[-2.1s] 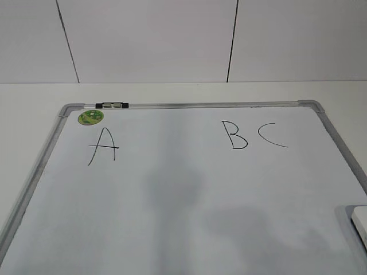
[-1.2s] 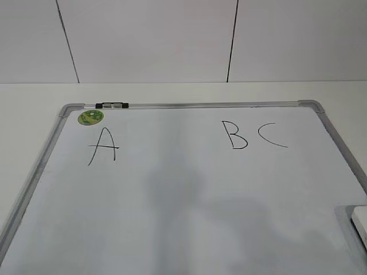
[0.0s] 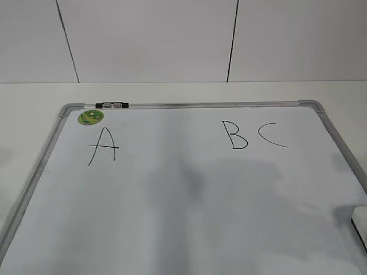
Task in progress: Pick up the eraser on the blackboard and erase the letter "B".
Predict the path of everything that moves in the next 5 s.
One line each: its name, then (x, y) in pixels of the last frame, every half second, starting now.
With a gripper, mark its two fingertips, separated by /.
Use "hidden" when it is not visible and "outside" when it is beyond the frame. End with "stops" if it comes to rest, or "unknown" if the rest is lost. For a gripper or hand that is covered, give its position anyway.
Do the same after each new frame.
left gripper: outside outside outside outside (14, 166)/(29, 166) (17, 165)/(32, 165) (18, 164)/(33, 163) (19, 170)/(34, 169) (25, 176)/(39, 176) (29, 177)/(40, 177) (29, 177)/(39, 177)

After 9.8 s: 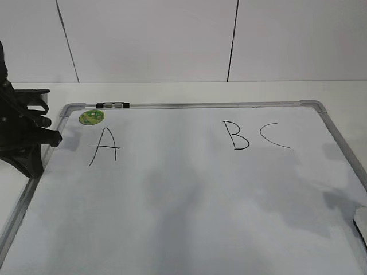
white eraser: (366, 228) (366, 228) (366, 228) (366, 228) (366, 221) (340, 194) (297, 157) (254, 122) (242, 139) (227, 146) (228, 143)
right gripper: outside outside outside outside outside outside outside (235, 119)/(271, 115) (224, 137)/(259, 131) (209, 146)/(242, 137) (210, 143)/(244, 136)

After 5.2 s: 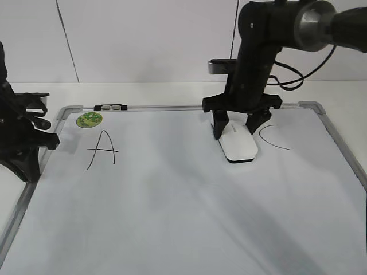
white eraser: (235, 140) (241, 138) (214, 148) (245, 134) (228, 140) (207, 138) (235, 133) (289, 144) (343, 156) (342, 163) (342, 164)
right gripper: (217, 139)/(251, 134) (223, 136)/(256, 132) (195, 148)/(229, 140) (227, 132)/(261, 128) (210, 138)/(244, 133) (188, 136)/(223, 130) (215, 130)/(251, 124) (269, 141)/(307, 135) (323, 153)/(362, 146) (321, 162)/(362, 158) (322, 165)/(363, 160)

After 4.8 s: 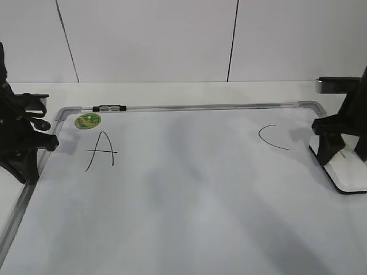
left gripper: (25, 183)/(33, 184) (25, 183)/(33, 184) (25, 183)/(33, 184) (25, 183)/(33, 184) (24, 183)/(33, 184) (24, 183)/(33, 184) (23, 183)/(34, 184) (21, 173)/(37, 174) (19, 155)/(39, 156) outside outside
right gripper: (322, 165)/(363, 160) (322, 165)/(364, 160) (323, 165)/(364, 161) (323, 165)/(365, 161) (323, 165)/(365, 162) (324, 158)/(365, 157) (323, 134)/(363, 135) (330, 101)/(364, 104) (344, 74)/(366, 78) outside outside

